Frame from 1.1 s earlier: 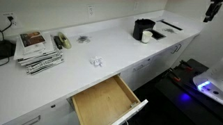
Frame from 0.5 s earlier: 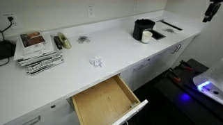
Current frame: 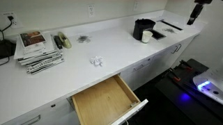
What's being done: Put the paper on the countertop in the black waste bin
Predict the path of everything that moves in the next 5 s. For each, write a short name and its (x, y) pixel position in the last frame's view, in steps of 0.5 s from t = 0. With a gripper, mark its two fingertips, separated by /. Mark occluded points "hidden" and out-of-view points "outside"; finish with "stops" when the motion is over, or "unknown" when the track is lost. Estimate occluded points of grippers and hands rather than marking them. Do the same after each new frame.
crumpled white paper: (97, 61) (97, 61) (97, 61) (97, 61) (97, 61) (97, 61) (96, 62) (95, 62) (94, 62) (96, 57) (103, 47)
gripper: (189, 24)/(188, 25) (161, 32)/(158, 35) (136, 41)/(131, 47) (122, 42)/(116, 49) (120, 44)/(114, 50) (113, 49)/(106, 55) (107, 54)/(101, 60) (103, 58)/(98, 62) (99, 60)/(98, 62) (99, 61)/(98, 61) (105, 46)/(105, 46)

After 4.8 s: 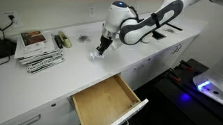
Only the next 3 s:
crumpled white paper: (97, 55) (113, 36) (130, 23) hidden (147, 18) (145, 18) (145, 25)
gripper: (101, 54)/(101, 54) (116, 35)/(116, 35) (136, 25)/(136, 25) (149, 23)/(148, 23) (152, 22)/(151, 22) (149, 17)/(149, 17) (149, 19)/(146, 18)

